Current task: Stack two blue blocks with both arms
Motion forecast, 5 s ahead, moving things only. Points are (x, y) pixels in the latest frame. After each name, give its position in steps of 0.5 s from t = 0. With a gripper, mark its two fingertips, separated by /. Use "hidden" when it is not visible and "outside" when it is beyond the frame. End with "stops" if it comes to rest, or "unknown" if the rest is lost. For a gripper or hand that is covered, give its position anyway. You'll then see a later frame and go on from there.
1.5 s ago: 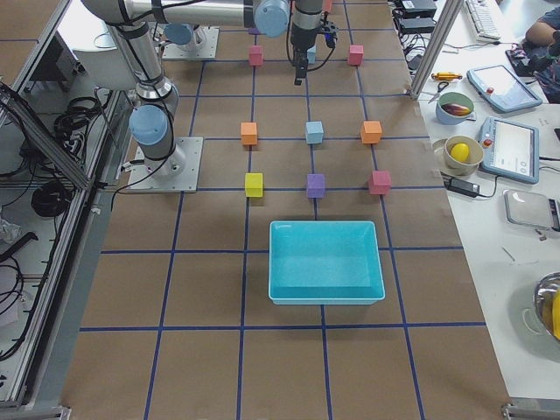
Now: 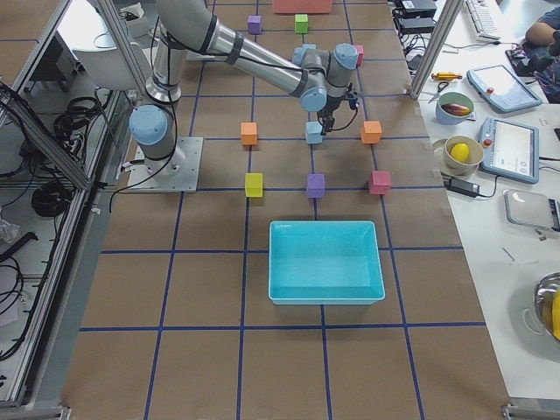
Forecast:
light blue block: (314, 132) (314, 132) (315, 131) (318, 114) (321, 94) (316, 93) (312, 92) stops
left gripper: (324, 135)/(323, 123) (318, 138)/(317, 127) (318, 135)/(317, 126) (320, 118)/(320, 109) (323, 98)/(322, 89) (318, 96)/(317, 88) (314, 94)/(313, 86) (316, 92)/(315, 83) (321, 89)/(321, 79) (326, 85)/(326, 75) (321, 81)/(321, 70)
right gripper: outside outside outside outside (312, 27)/(312, 18) (312, 38)/(312, 29) (311, 50)/(311, 40) (310, 55)/(310, 45) stops

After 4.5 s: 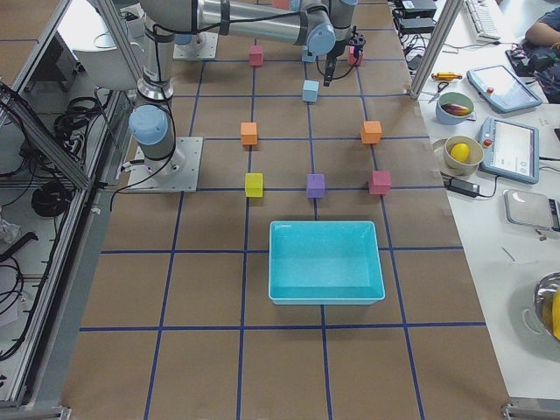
light blue block: (309, 53) (310, 52) (313, 60) (316, 69) (317, 75) (315, 77) stops
left gripper: (326, 86)/(326, 75) (321, 81)/(321, 71) (315, 81)/(315, 70) (310, 81)/(310, 70) (306, 80)/(306, 70) stops
right gripper: (310, 56)/(310, 48) (311, 54)/(311, 47) (314, 62)/(314, 54) (316, 71)/(316, 63) (317, 77)/(317, 69) (315, 80)/(315, 72) (313, 82)/(313, 73) (312, 84)/(313, 73) (314, 69)/(315, 59) outside outside

